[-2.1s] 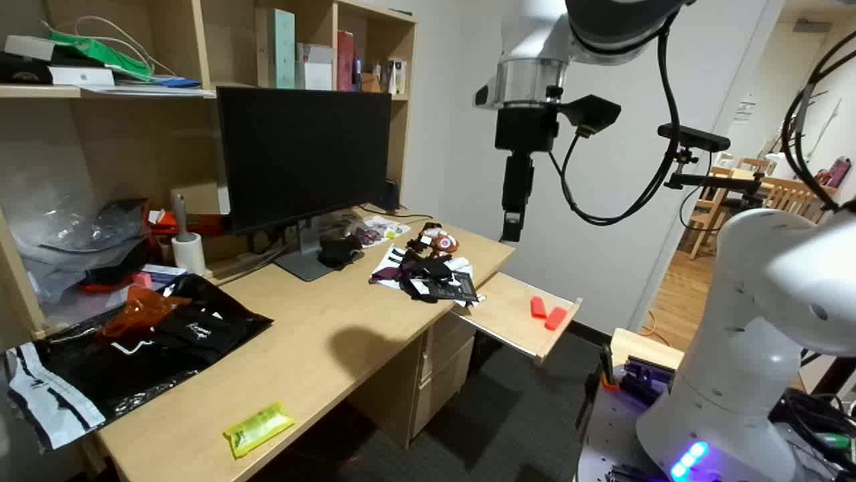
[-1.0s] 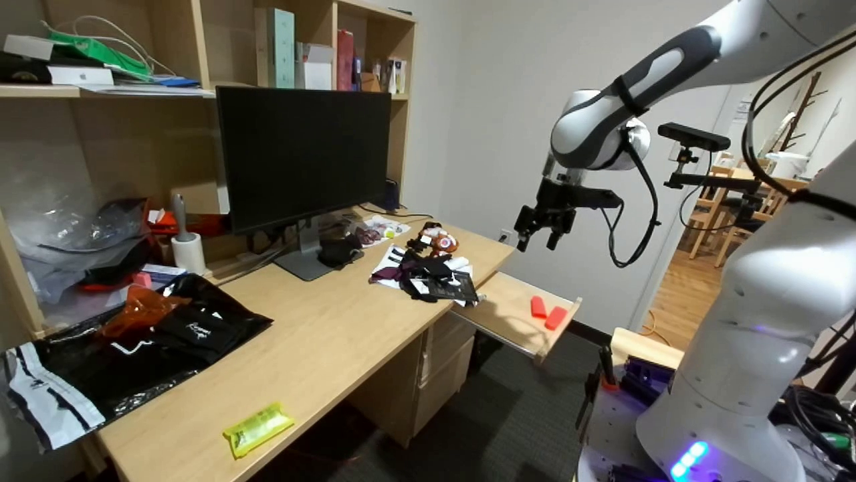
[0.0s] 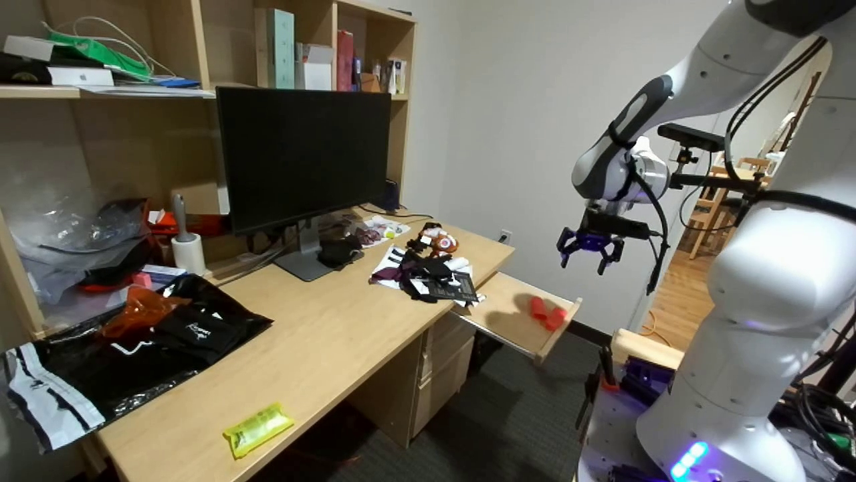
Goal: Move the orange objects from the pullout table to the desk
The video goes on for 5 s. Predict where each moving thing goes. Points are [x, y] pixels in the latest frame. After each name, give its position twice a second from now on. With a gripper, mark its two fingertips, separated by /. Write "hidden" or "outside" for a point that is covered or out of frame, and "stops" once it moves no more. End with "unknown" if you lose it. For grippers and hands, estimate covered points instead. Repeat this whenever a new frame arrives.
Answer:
gripper: [599, 273]/[565, 267] [593, 298]/[560, 289] [588, 303]/[560, 293] [573, 301]/[546, 292] [564, 303]/[537, 295] [564, 303]/[537, 296] [563, 306]/[536, 298] [558, 308]/[531, 300] [552, 304]/[526, 296] [553, 305]/[527, 297] [545, 304]/[519, 296]

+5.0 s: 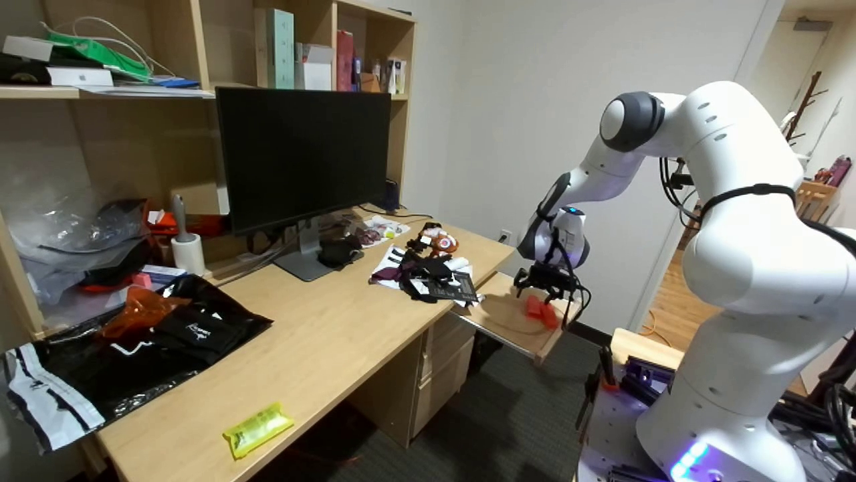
orange block: [532, 307] [528, 307] [527, 307] [523, 302] [529, 298] [524, 297] [524, 297] [524, 297] [522, 294] [515, 277] [505, 251]
gripper: [545, 304]/[519, 296] [541, 311]/[516, 303] [541, 312]/[515, 306] [532, 306]/[516, 303] [531, 289]/[525, 287] [542, 290]/[524, 286] [543, 294]/[518, 288] [532, 300]/[509, 294] [526, 298]/[514, 295] [525, 284]/[513, 280] [514, 253]/[503, 248]

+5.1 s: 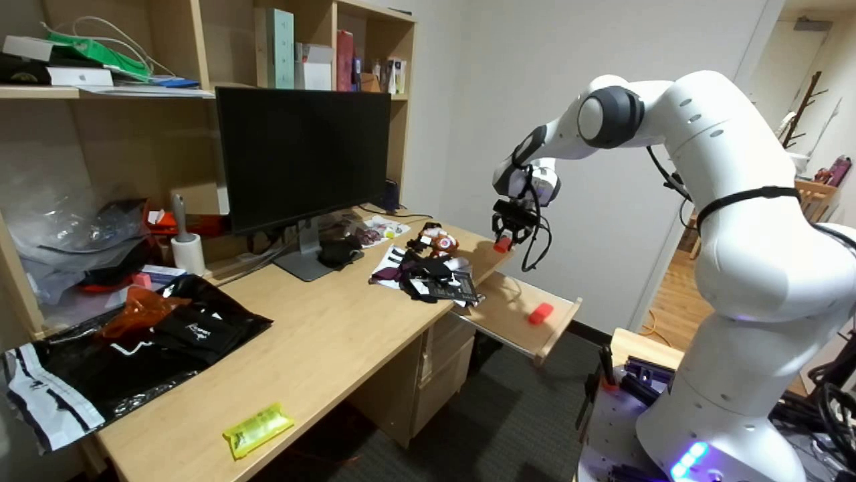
orange block: [503, 244] [487, 247] [492, 259] stops
gripper: [509, 250]/[498, 244] [494, 251]/[483, 246] [500, 264]/[488, 260] [499, 264]/[488, 260] [501, 262]/[489, 258] [504, 258]/[482, 249] [522, 243]/[498, 235] [547, 267]/[520, 261] [550, 278]/[523, 271] [560, 295]/[532, 289] [559, 315]/[531, 309]

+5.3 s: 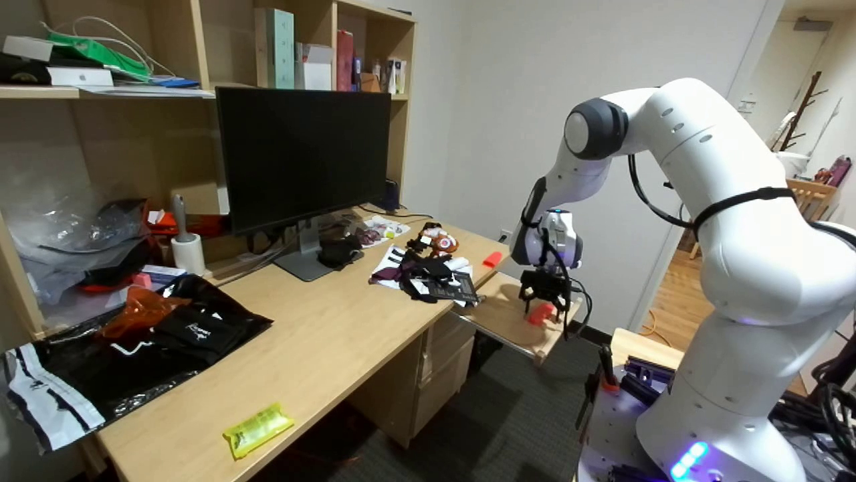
orange block: [540, 313] [540, 313] [539, 294] [538, 273] [534, 255] [520, 243] [506, 231] [494, 230] [486, 248] [483, 239] [480, 252]
gripper: [556, 319]/[529, 312] [551, 321]/[529, 314] [544, 319]/[536, 316] [541, 296]/[538, 296] [534, 260]/[531, 259] [531, 257]/[528, 256] [519, 247]/[516, 246] [496, 238]/[493, 238] [493, 255]/[491, 255] [488, 248]/[486, 247] [491, 246]/[481, 242]

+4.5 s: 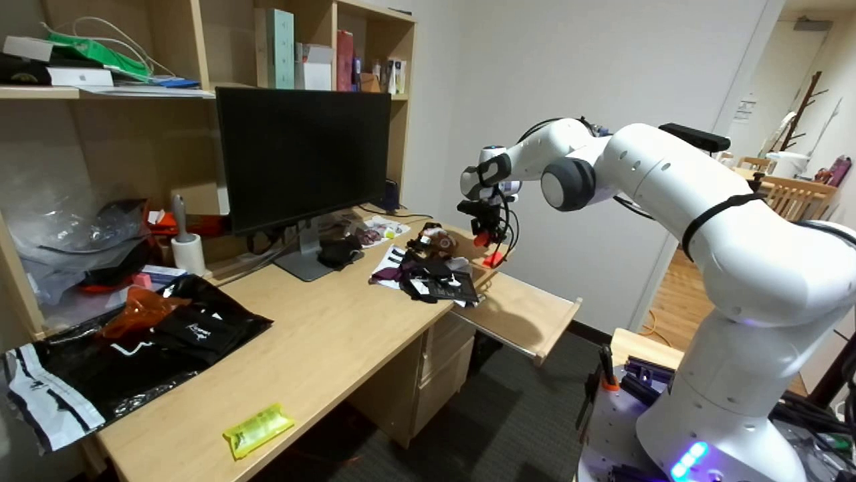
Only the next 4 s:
gripper: [488, 248]/[487, 247] [491, 246]/[482, 242] [494, 243]/[477, 235] [493, 220]/[471, 211] [495, 220]/[471, 216] [502, 221]/[478, 220] [497, 228]/[474, 228] [463, 245]/[443, 249] [452, 264]/[440, 276]

